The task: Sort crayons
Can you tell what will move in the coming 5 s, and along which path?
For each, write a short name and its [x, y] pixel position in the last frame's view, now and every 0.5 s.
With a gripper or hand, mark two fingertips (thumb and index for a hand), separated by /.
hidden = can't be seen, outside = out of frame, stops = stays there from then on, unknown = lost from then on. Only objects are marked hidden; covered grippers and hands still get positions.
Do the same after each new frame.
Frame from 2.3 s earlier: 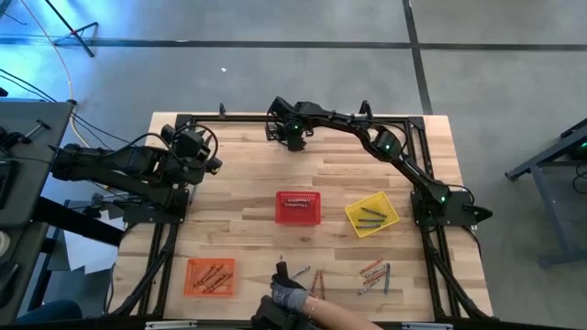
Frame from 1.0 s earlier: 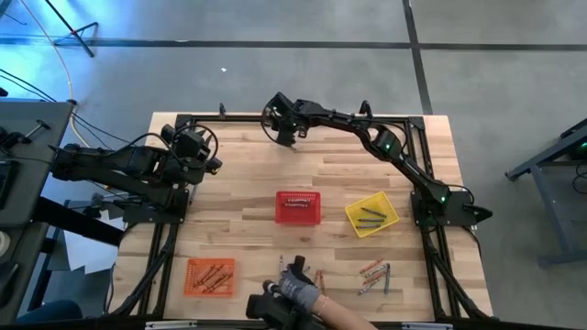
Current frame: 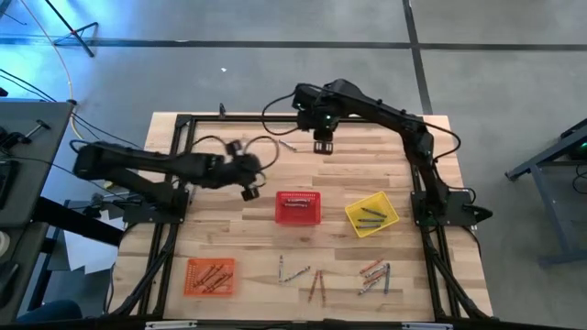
gray crayon: [287, 146] [287, 146] [287, 146] [287, 146] [287, 145] [286, 144] [282, 137] [284, 163] [296, 199] [300, 208] [300, 210]
hand on the left: outside outside [254, 324]/[259, 312] [249, 320]/[254, 308] [242, 319]/[247, 308] [237, 324]/[241, 314] outside outside outside outside outside
robot's left gripper: [257, 162]/[259, 167] [279, 149]/[280, 154] [290, 143]/[290, 148] [283, 136]/[283, 140] [282, 140]/[281, 145] [277, 146]/[277, 147] [277, 137]/[277, 137] [279, 164]/[279, 164] [291, 201]/[291, 201] [296, 209]/[296, 209] [296, 207]/[296, 209]
robot's right gripper: [320, 137]/[321, 132] [351, 119]/[354, 114] [375, 139]/[377, 134] [379, 150]/[381, 145] [377, 147]/[379, 142] [375, 146]/[377, 141] [370, 143]/[372, 139] [364, 161]/[366, 158] [349, 165]/[351, 161] [343, 176]/[344, 172] [340, 179]/[341, 175]

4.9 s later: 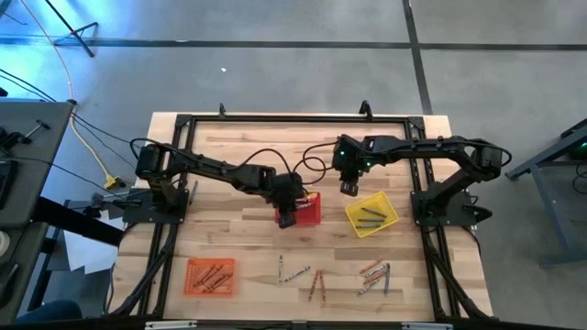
robot's left gripper: [296, 207]/[296, 209] [294, 206]/[295, 211] [248, 191]/[250, 196] [218, 190]/[221, 195] [201, 188]/[205, 190] [199, 184]/[204, 186] [198, 184]/[202, 187] [194, 183]/[198, 186] [193, 184]/[197, 186] [190, 191]/[194, 193] [194, 191]/[194, 192]

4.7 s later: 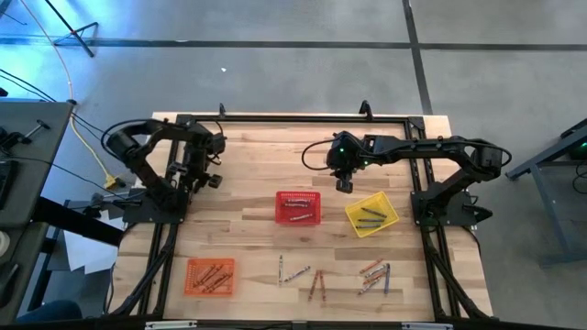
blue crayon: [194, 192] hidden hidden hidden [279, 160] [286, 174] [292, 184] [295, 184] [298, 184] [299, 178] hidden
robot's left gripper: [190, 194]/[194, 195] [197, 190]/[197, 190] [230, 187]/[230, 187] [270, 175]/[270, 175] [280, 160]/[280, 160] [283, 166]/[283, 166] [295, 186]/[295, 186] [296, 182]/[296, 182] [301, 185]/[301, 185] [301, 182]/[302, 184] [298, 181]/[301, 189]
robot's right gripper: [331, 174]/[331, 170] [331, 174]/[331, 170] [332, 170]/[332, 165] [347, 172]/[349, 168] [334, 150]/[337, 146] [304, 168]/[304, 162] [295, 183]/[295, 177] [294, 185]/[294, 179] [294, 184]/[294, 178] [297, 177]/[297, 176] [340, 170]/[340, 170]

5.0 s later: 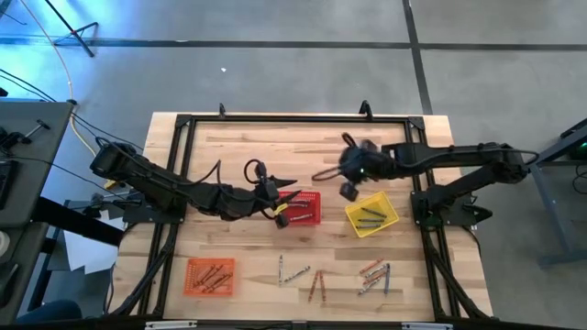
robot's left gripper: [298, 181]/[301, 189] [297, 181]/[301, 189] [298, 181]/[301, 189] [298, 181]/[301, 189] [297, 182]/[300, 190] [296, 199]/[299, 207] [294, 213]/[297, 221] [291, 224]/[293, 233] stops
robot's right gripper: [340, 170]/[340, 170] [364, 204]/[364, 204] [364, 213]/[366, 210] [363, 220]/[366, 213] [356, 225]/[357, 219] [370, 255]/[372, 250] [381, 273]/[383, 267] [380, 270]/[384, 267] [382, 287]/[387, 286] [387, 284]/[392, 282] [395, 285]/[395, 285]

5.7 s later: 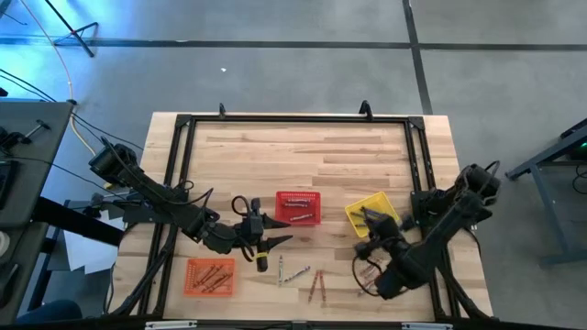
robot's left gripper: [291, 227]/[293, 236] [289, 232]/[290, 242] [290, 231]/[291, 241] [290, 231]/[291, 241] [290, 231]/[291, 241] [289, 234]/[290, 244] [287, 237]/[288, 246] [278, 209]/[280, 218] [280, 205]/[282, 214] [275, 217]/[277, 224] [273, 238]/[277, 244]
robot's right gripper: [368, 219]/[368, 219] [374, 207]/[374, 207] [372, 211]/[373, 211] [370, 212]/[375, 211] [363, 235]/[369, 229] [360, 280]/[361, 271] [381, 284]/[384, 275] [391, 263]/[396, 256] [392, 261]/[398, 254] [386, 257]/[390, 250] [383, 256]/[387, 249]

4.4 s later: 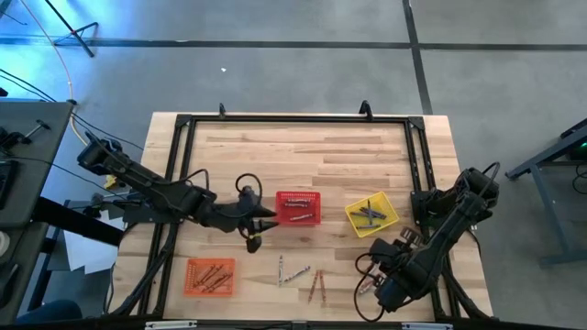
robot's left gripper: [278, 215]/[280, 223] [273, 234]/[276, 241] [277, 253]/[282, 258] [275, 259]/[280, 265] [279, 263]/[283, 270] [277, 261]/[282, 267] [275, 260]/[279, 265] [276, 262]/[276, 262] [302, 235]/[302, 235] [310, 192]/[310, 192] [300, 201]/[300, 201]
robot's right gripper: [388, 258]/[392, 250] [383, 256]/[387, 249] [384, 258]/[388, 250] [387, 261]/[391, 253] [388, 263]/[392, 255] [388, 263]/[392, 255] [388, 263]/[392, 255] [388, 264]/[391, 255] [386, 263]/[390, 255] [377, 256]/[380, 247] [375, 256]/[378, 248]

